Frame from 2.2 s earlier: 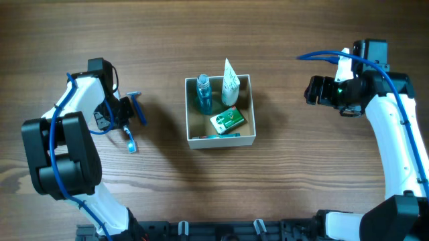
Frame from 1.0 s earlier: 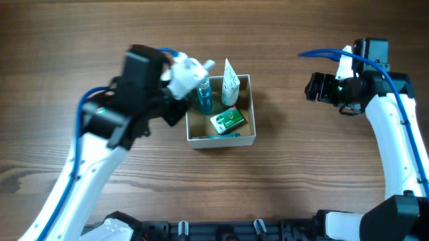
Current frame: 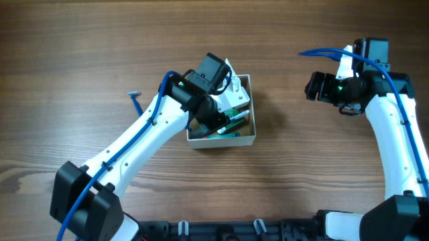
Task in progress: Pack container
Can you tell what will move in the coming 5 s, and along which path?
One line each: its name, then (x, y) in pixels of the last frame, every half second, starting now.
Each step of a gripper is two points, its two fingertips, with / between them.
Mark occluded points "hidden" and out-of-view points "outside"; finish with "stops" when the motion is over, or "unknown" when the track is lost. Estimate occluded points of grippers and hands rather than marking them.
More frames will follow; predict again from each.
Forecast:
blue disposable razor: (138, 108) hidden (138, 108) (138, 108) (138, 108) (138, 108) (137, 109) (136, 110) (139, 99) (145, 82) hidden
robot's left gripper: (214, 108)/(223, 127) (177, 88)/(205, 113) (101, 102)/(133, 93) (120, 121)/(148, 110) (120, 121)/(148, 110) (120, 120)/(149, 112) (134, 117)/(141, 116) (137, 117)/(138, 117) (132, 102)/(133, 101) (182, 96)/(183, 96) (213, 118)/(213, 118)

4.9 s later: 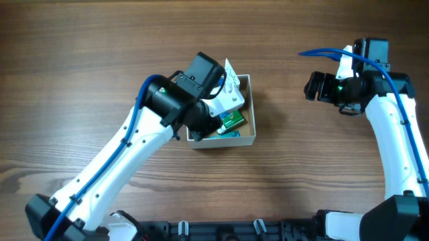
robot's left gripper: (210, 121)/(210, 121) (214, 117)/(214, 118) (204, 102)/(217, 132) (147, 67)/(180, 83) (121, 67)/(158, 70) (95, 95)/(140, 99) (101, 151)/(142, 155) (103, 157)/(143, 161) stops
robot's right gripper: (306, 89)/(338, 97) (306, 89)/(338, 97) (307, 89)/(337, 97) (288, 79)/(320, 77) (279, 74)/(311, 67) (311, 88)/(354, 83) (303, 131)/(340, 129) (301, 131)/(338, 129) (312, 148)/(351, 145) (305, 124)/(342, 119) (295, 127)/(331, 121)

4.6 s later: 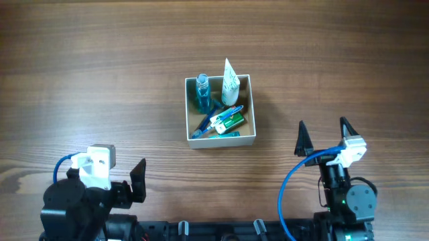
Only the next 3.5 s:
robot's left gripper: (103, 158)/(144, 162) (103, 158)/(144, 162) (103, 158)/(144, 162) (100, 161)/(142, 164) (104, 146)/(141, 147) (108, 128)/(144, 129) stops
robot's right gripper: (302, 123)/(340, 118) (295, 127)/(331, 121) stops

